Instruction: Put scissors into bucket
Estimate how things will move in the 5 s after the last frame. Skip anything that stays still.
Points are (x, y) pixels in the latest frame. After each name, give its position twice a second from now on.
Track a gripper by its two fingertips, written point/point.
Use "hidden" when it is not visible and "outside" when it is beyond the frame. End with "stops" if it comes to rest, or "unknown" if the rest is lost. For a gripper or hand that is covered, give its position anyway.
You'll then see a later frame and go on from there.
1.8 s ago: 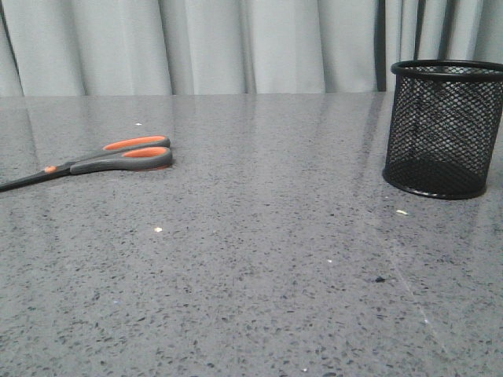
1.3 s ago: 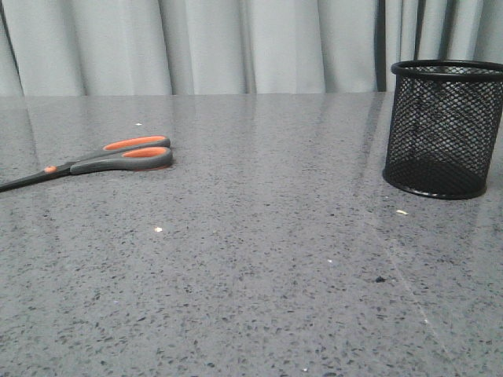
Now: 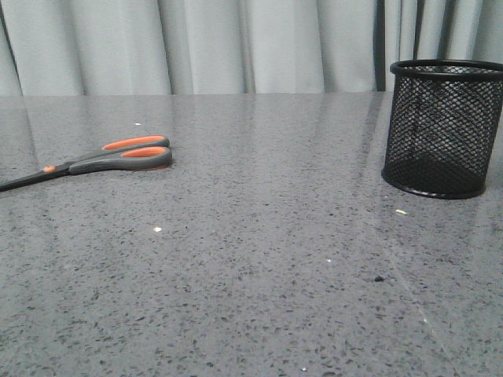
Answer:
robot's left gripper: outside outside (70, 113)/(82, 121) (52, 136)/(64, 148) (52, 155)/(70, 165) (71, 161)/(80, 167) (74, 139)/(80, 143) outside outside outside outside

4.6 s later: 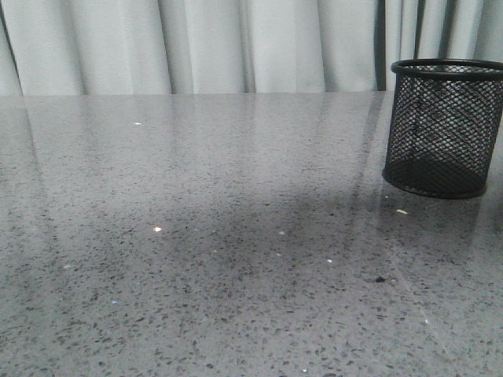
grey and orange scissors: hidden hidden hidden hidden (454, 49) (463, 73) (468, 89) stops

